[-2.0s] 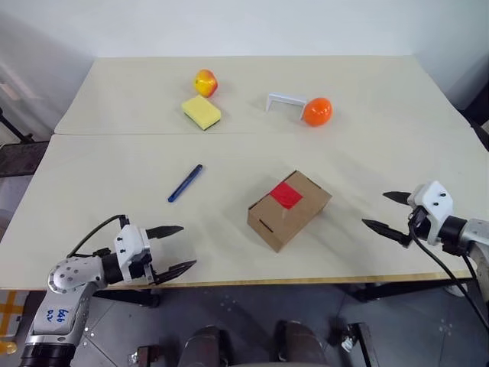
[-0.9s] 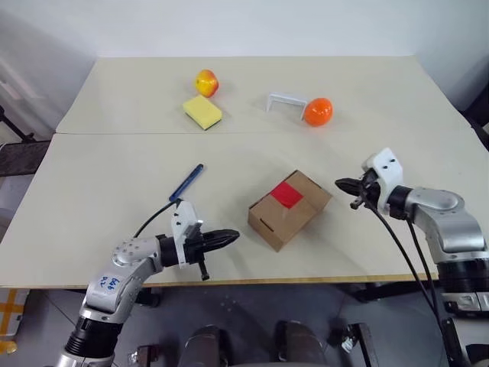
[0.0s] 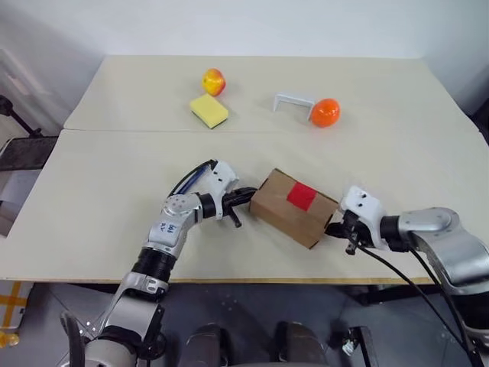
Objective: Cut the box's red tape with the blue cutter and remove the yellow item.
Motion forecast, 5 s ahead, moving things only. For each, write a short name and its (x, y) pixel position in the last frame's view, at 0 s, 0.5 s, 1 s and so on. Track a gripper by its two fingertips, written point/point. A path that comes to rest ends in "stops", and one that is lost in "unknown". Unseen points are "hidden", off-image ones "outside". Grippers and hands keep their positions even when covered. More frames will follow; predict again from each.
cardboard box with red tape: (294, 208) (301, 214) (306, 218) (306, 218) (306, 218) (304, 217) (304, 217) (308, 219) (307, 218) (303, 217) (302, 217)
blue cutter: (193, 181) (193, 180) (191, 180) (190, 180) (190, 180) (187, 180) (187, 180) (192, 179) (191, 180) (187, 183) (182, 201)
left gripper: (257, 190)/(259, 193) (264, 191)/(266, 195) (261, 182)/(261, 184) (206, 146)/(216, 159) (160, 160)/(182, 182) (159, 164)/(182, 185) (157, 169)/(179, 191) (176, 173)/(195, 190) (180, 175)/(190, 186) (183, 185)/(185, 190) (176, 203)/(177, 208)
right gripper: (325, 229)/(324, 232) (330, 237)/(329, 240) (354, 236)/(352, 238) (369, 171)/(358, 190) (338, 160)/(324, 191) (334, 163)/(320, 194) (331, 165)/(317, 196) (327, 163)/(314, 194) (328, 166)/(313, 196) (321, 166)/(307, 196) (281, 174)/(274, 199)

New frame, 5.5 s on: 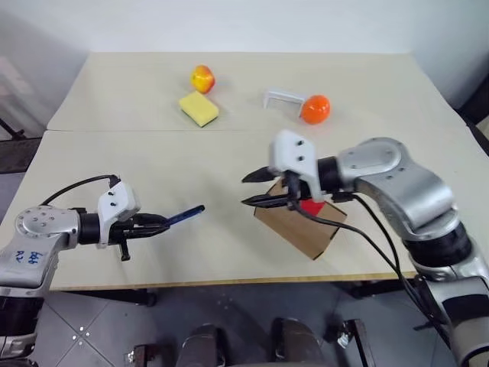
blue cutter: (177, 219) (179, 234) (180, 245) (186, 248) (190, 252) (190, 253) (190, 254) (189, 255) (193, 228) (209, 182) (218, 176)
left gripper: (169, 220)/(170, 226) (171, 235)/(171, 242) (171, 246)/(172, 253) (176, 249)/(177, 256) (180, 251)/(182, 259) (179, 253)/(180, 261) (178, 254)/(179, 263) (178, 255)/(179, 263) (182, 231)/(183, 238) (198, 186)/(202, 193) (210, 177)/(214, 184)
right gripper: (241, 181)/(241, 202) (215, 213)/(217, 221) (207, 232)/(209, 236) (207, 234)/(209, 239) (204, 241)/(207, 246) (198, 245)/(202, 250) (193, 249)/(196, 254) (189, 252)/(192, 256) (207, 202)/(208, 205) (240, 151)/(231, 168) (219, 168)/(218, 174)

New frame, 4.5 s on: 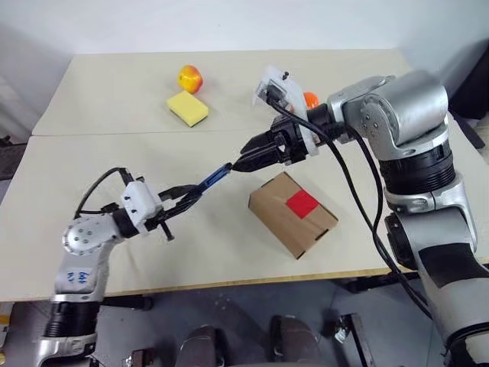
cardboard box with red tape: (293, 215) (293, 215) (293, 215) (293, 215) (294, 215) (301, 216) (305, 216) (305, 217) (309, 217) (313, 218) (314, 219)
blue cutter: (209, 182) (218, 176) (220, 177) (223, 177) (235, 175) (262, 149) (302, 133) (335, 156) (333, 170) (339, 174) (341, 173)
left gripper: (198, 186)/(202, 193) (210, 177)/(214, 184) (215, 178)/(218, 185) (214, 178)/(220, 187) (215, 171)/(229, 192) (225, 172)/(246, 202) (253, 174)/(272, 203) (291, 195)/(292, 198) (293, 205)/(294, 208) stops
right gripper: (240, 151)/(231, 168) (219, 168)/(218, 174) (220, 171)/(219, 177) (225, 170)/(224, 176) (242, 165)/(242, 170) (270, 140)/(270, 146) (311, 126)/(313, 131) (341, 152)/(343, 158) (339, 167)/(341, 173) (346, 171)/(347, 176) (347, 170)/(348, 175)

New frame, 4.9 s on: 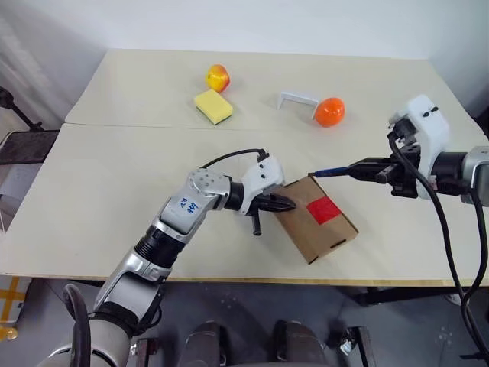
cardboard box with red tape: (314, 219) (315, 219) (316, 219) (316, 219) (319, 221) (320, 222) (323, 224) (325, 225) (324, 221) (322, 217) (321, 216)
blue cutter: (340, 171) (344, 178) (347, 183) (349, 185) (354, 194) (362, 208) (374, 225) (393, 208) (408, 186) (400, 211) (397, 218)
left gripper: (295, 203)/(296, 206) (296, 202)/(297, 205) (298, 200)/(298, 203) (302, 198)/(303, 202) (306, 200)/(306, 203) (308, 201)/(308, 204) (311, 202)/(312, 205) (313, 203)/(314, 206) (308, 197)/(308, 200) (290, 186)/(291, 189) (282, 204)/(283, 207)
right gripper: (346, 168)/(348, 174) (350, 175)/(351, 181) (353, 180)/(354, 185) (353, 182)/(355, 187) (359, 191)/(359, 196) (368, 209)/(364, 216) (385, 229)/(379, 236) (410, 213)/(403, 221) (428, 187)/(413, 195) (430, 199)/(400, 210) (374, 198)/(360, 210)

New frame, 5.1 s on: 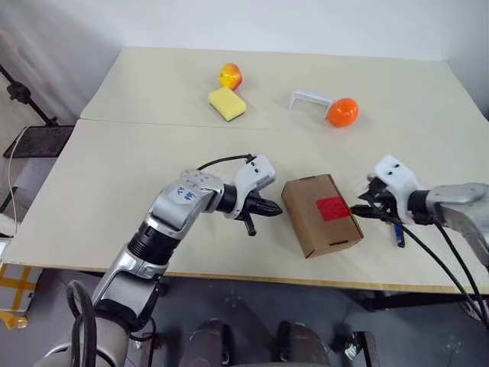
cardboard box with red tape: (322, 216) (300, 215) (279, 215) (274, 215) (274, 215) (284, 216) stops
left gripper: (281, 209)/(282, 213) (266, 207)/(266, 210) (251, 205)/(251, 207) (242, 186)/(242, 189) (268, 193)/(269, 196) (270, 198)/(270, 201) (269, 200)/(269, 203) (270, 198)/(270, 202) (271, 197)/(271, 200) stops
right gripper: (358, 196)/(350, 209) (332, 199)/(326, 207) (305, 201)/(303, 206) (322, 173)/(311, 191) (309, 165)/(294, 192) (324, 193)/(318, 209) (324, 193)/(322, 195) (316, 193)/(314, 196) (307, 193)/(306, 196) (306, 187)/(304, 190) (306, 187)/(304, 189)

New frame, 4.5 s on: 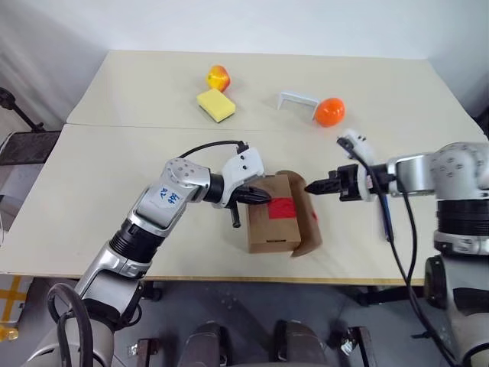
cardboard box with red tape: (283, 214) (285, 214) (288, 213) (286, 213) (285, 213) (288, 208) (293, 189) (295, 184) (293, 189) (292, 196) (291, 204)
left gripper: (270, 196)/(270, 200) (273, 196)/(273, 200) (276, 196)/(276, 200) (273, 196)/(273, 200) (272, 196)/(272, 199) (272, 191)/(272, 194) (263, 179)/(263, 182) (261, 182)/(261, 185) (269, 158)/(269, 161) (256, 174)/(257, 177) (243, 189)/(244, 192)
right gripper: (306, 187)/(304, 190) (306, 187)/(304, 189) (306, 186)/(304, 188) (300, 192)/(298, 195) (296, 196)/(295, 199) (301, 190)/(300, 193) (307, 166)/(306, 169) (302, 158)/(300, 161) (301, 162)/(299, 166) (306, 173)/(305, 177) (312, 183)/(311, 188)

